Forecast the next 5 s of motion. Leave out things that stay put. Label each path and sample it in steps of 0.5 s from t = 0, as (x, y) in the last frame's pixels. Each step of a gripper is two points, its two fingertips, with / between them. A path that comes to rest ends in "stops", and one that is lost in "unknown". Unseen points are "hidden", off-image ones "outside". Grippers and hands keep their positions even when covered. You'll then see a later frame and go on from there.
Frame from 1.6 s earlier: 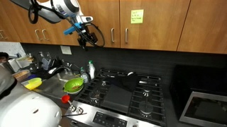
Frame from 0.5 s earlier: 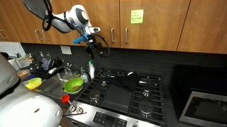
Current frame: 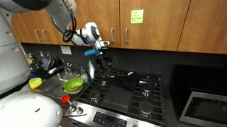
gripper: (110, 68)/(103, 69) (112, 76)/(104, 76) (112, 76)/(104, 76) (108, 87)/(101, 87) (113, 84)/(106, 82) (123, 79)/(117, 76) (123, 78)/(117, 76) (122, 80)/(116, 78) (123, 78)/(117, 80) (124, 76)/(118, 81) (123, 74)/(118, 81)

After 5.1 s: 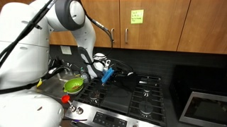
gripper: (124, 74)/(119, 81) (127, 72)/(121, 79) (124, 74)/(117, 80) (120, 77)/(113, 83) (119, 79)/(113, 84) (122, 78)/(115, 82) (123, 77)/(117, 82) (125, 81)/(119, 85) (124, 83)/(122, 84) (124, 83)/(123, 83) (125, 83)/(122, 85)

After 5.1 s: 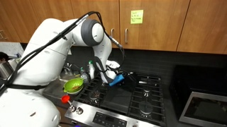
gripper: (124, 84)/(123, 85) (123, 83)/(123, 83) (128, 82)/(128, 82) (130, 82)/(130, 82) (135, 84)/(134, 84) (133, 80)/(133, 80) stops

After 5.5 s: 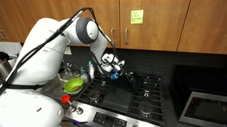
gripper: (134, 81)/(134, 81) (140, 83)/(140, 83) (140, 83)/(139, 83) (139, 83)/(136, 83) (135, 83)/(129, 83) (134, 84)/(127, 84) (134, 84)/(129, 84) (134, 84)/(129, 84) (134, 84)/(129, 84) (136, 84)/(129, 84) (138, 84)/(131, 84)

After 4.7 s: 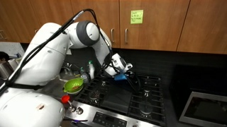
black cloth: (128, 82) (128, 82) (128, 82) (128, 83) (129, 83) (131, 84) (132, 85) stops
gripper: (137, 84)/(130, 84) (138, 84)/(131, 85) (135, 87)/(132, 87) (132, 86)/(131, 86) (139, 90)/(139, 90) (143, 92)/(142, 92) (147, 93)/(146, 93) (147, 94)/(145, 93) (147, 94)/(145, 93) (147, 91)/(142, 90) (138, 85)/(131, 84)

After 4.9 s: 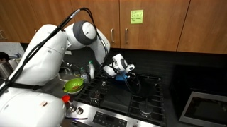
gripper: (139, 86)/(132, 85) (138, 85)/(131, 85) (137, 85)/(130, 85) (134, 85)/(127, 85) (134, 85)/(127, 85) (134, 83)/(127, 82) (135, 78)/(129, 78) (135, 81)/(129, 81) (136, 84)/(130, 83) (139, 84)/(132, 83) (138, 85)/(133, 84)

